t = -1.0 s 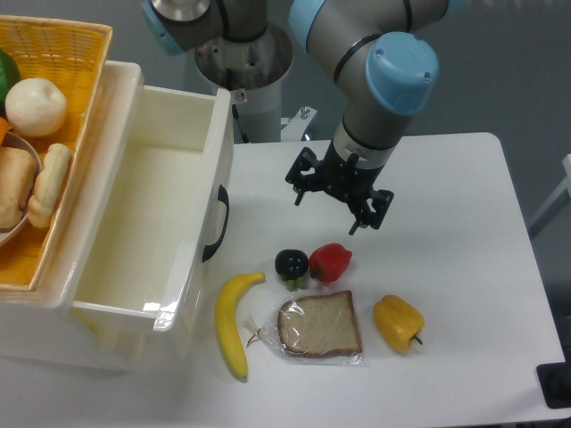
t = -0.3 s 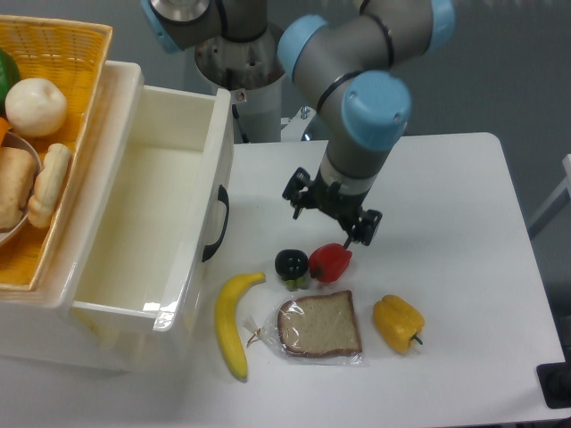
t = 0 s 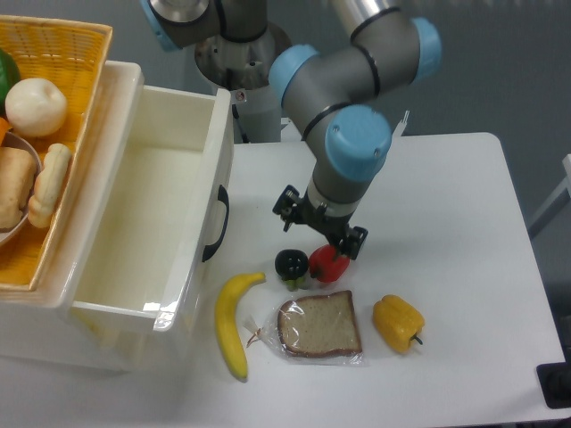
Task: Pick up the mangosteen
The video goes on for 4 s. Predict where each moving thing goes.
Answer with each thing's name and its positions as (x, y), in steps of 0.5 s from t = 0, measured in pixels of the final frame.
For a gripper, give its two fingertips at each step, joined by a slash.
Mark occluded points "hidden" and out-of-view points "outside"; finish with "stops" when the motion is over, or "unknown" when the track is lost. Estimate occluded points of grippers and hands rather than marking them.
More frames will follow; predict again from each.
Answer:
dark mangosteen: (291, 267) (291, 267) (291, 267) (291, 267) (291, 268) (290, 268) (290, 268) (303, 269) (331, 253)
gripper: (334, 254)/(290, 228) (317, 263)/(276, 238) (307, 264)/(268, 239) (307, 267)/(267, 243) (306, 269)/(267, 246) (309, 272)/(270, 251) (296, 268)/(284, 261) (305, 268)/(298, 264) (336, 253)/(329, 247)

